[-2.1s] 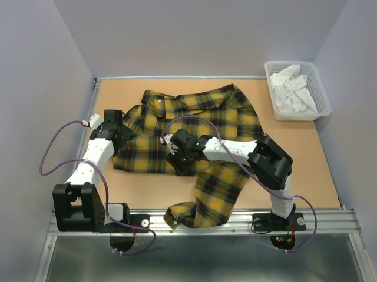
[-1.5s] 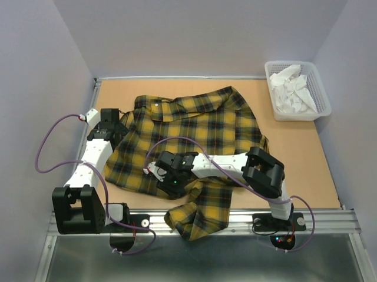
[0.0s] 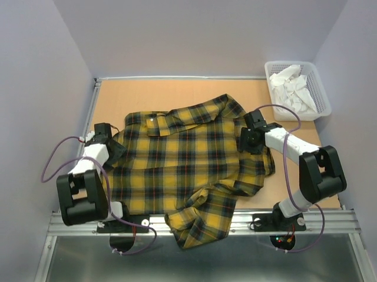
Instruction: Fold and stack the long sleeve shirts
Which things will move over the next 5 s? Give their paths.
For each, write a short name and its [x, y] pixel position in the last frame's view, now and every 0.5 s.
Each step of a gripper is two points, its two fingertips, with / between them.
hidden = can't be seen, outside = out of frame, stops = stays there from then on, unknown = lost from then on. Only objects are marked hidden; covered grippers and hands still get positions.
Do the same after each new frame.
robot's left gripper: [113, 166]/[122, 155] [114, 133]/[127, 120] [119, 149]/[135, 139] [120, 150]/[136, 140] [120, 150]/[137, 140] [120, 150]/[137, 140] [119, 150]/[135, 141] [107, 131]/[121, 118] [114, 118]/[125, 107] [124, 123]/[133, 113] [130, 120]/[131, 120]
robot's right gripper: [242, 151]/[251, 153] [222, 114]/[236, 111] [192, 121]/[202, 112] [188, 124]/[196, 116] [188, 123]/[189, 122] [190, 93]/[190, 93] [209, 64]/[223, 61] [231, 82]/[249, 81] [239, 115]/[255, 118] [239, 122]/[255, 125] [239, 127]/[255, 131]

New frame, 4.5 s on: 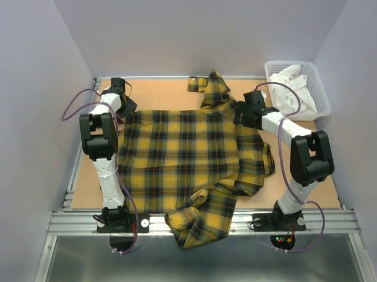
yellow plaid long sleeve shirt: [186, 163] [186, 163] [186, 163] [186, 163] [186, 163] [184, 161] [182, 158] [183, 159] [183, 159] [183, 155] [183, 153]
robot's left gripper: [124, 123]/[133, 113] [130, 120]/[131, 120] [121, 104]/[131, 97] [106, 121]/[117, 109] [117, 118]/[126, 106] [120, 113]/[121, 112] [100, 107]/[111, 97] [106, 124]/[119, 113] [111, 141]/[122, 131] [107, 138]/[117, 128] [102, 129]/[113, 116]
robot's right gripper: [239, 122]/[255, 125] [239, 127]/[255, 131] [239, 130]/[255, 134] [238, 128]/[254, 132] [239, 130]/[255, 134] [239, 130]/[256, 133] [240, 130]/[256, 133] [233, 117]/[243, 119] [229, 116]/[236, 119] [238, 106]/[245, 109] [240, 101]/[252, 106]

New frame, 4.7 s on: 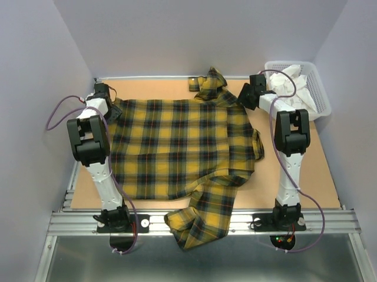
yellow plaid long sleeve shirt: [183, 153] [183, 153] [184, 148] [184, 143] [184, 139] stops
robot's left gripper: [107, 131]/[117, 119] [107, 138]/[120, 125] [122, 158]/[136, 148] [124, 141]/[137, 131] [113, 140]/[126, 127] [114, 176]/[126, 161] [118, 179]/[126, 168] [121, 171]/[121, 171] [120, 169]/[120, 169] [120, 168]/[120, 168] [114, 166]/[114, 166]
robot's right gripper: [238, 102]/[246, 106] [242, 110]/[253, 115] [243, 147]/[252, 150] [241, 125]/[250, 128] [243, 119]/[258, 125] [246, 130]/[263, 138] [245, 137]/[262, 145] [246, 146]/[262, 154] [241, 158]/[251, 164] [242, 164]/[242, 164] [248, 161]/[248, 161]

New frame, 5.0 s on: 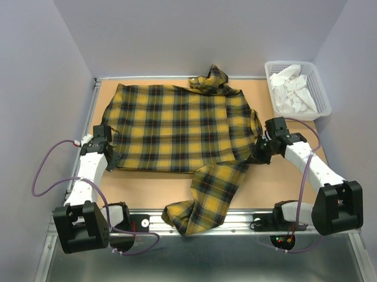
yellow plaid long sleeve shirt: [184, 138] [186, 131] [186, 129] [186, 127] [188, 127] [186, 126] [185, 126] stops
robot's left gripper: [114, 166]/[114, 166] [111, 154]/[111, 154] [116, 135]/[116, 135] [123, 132]/[123, 132] [126, 131]/[126, 131] [124, 128]/[124, 128] [111, 128]/[126, 117] [115, 136]/[128, 127] [115, 146]/[126, 138] [112, 151]/[124, 141] [152, 149]/[168, 144]
robot's right gripper: [248, 162]/[248, 162] [248, 144]/[248, 144] [245, 137]/[245, 137] [247, 137]/[247, 137] [248, 142]/[248, 142] [252, 141]/[255, 142] [251, 131]/[261, 135] [239, 133]/[249, 137] [240, 143]/[247, 146] [245, 144]/[252, 147] [243, 131]/[259, 136]

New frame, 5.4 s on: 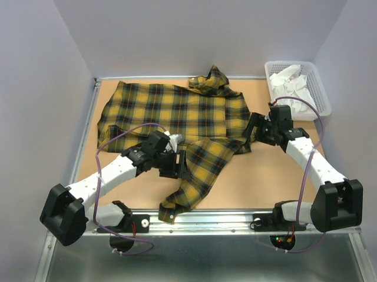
yellow plaid long sleeve shirt: [182, 127] [182, 125] [180, 122] [179, 118] [178, 117] [178, 117] [179, 117] [179, 122] [178, 127] stops
robot's left gripper: [178, 177]/[189, 177] [198, 154]/[198, 154] [196, 108]/[196, 108] [196, 98]/[196, 98] [187, 96]/[194, 87] [150, 103]/[164, 93] [121, 140]/[132, 132] [116, 150]/[126, 140] [121, 152]/[137, 141] [184, 139]/[203, 142] [198, 144]/[209, 147]
robot's right gripper: [242, 134]/[258, 139] [243, 134]/[259, 139] [245, 132]/[261, 137] [245, 135]/[261, 139] [243, 139]/[259, 144] [239, 139]/[244, 141] [236, 142]/[237, 143] [240, 147]/[241, 148] [244, 149]/[252, 155] [245, 138]/[259, 146] [247, 137]/[261, 145]

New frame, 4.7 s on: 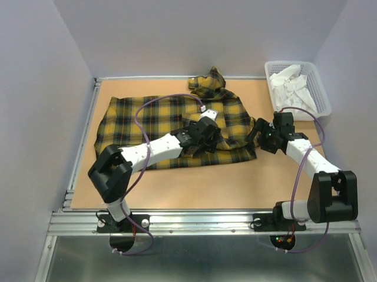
robot's left gripper: [197, 140]/[212, 145] [200, 147]/[204, 148] [200, 132]/[200, 132] [197, 104]/[197, 104] [189, 74]/[189, 74] [192, 68]/[192, 68] [189, 72]/[189, 72] [188, 81]/[188, 81] [179, 107]/[179, 107] [160, 135]/[160, 135] [144, 151]/[144, 151]
robot's right gripper: [246, 139]/[260, 147] [246, 138]/[260, 146] [237, 141]/[248, 145] [217, 149]/[226, 150] [211, 143]/[219, 144] [212, 140]/[219, 141] [214, 134]/[220, 135] [217, 136]/[221, 137] stops

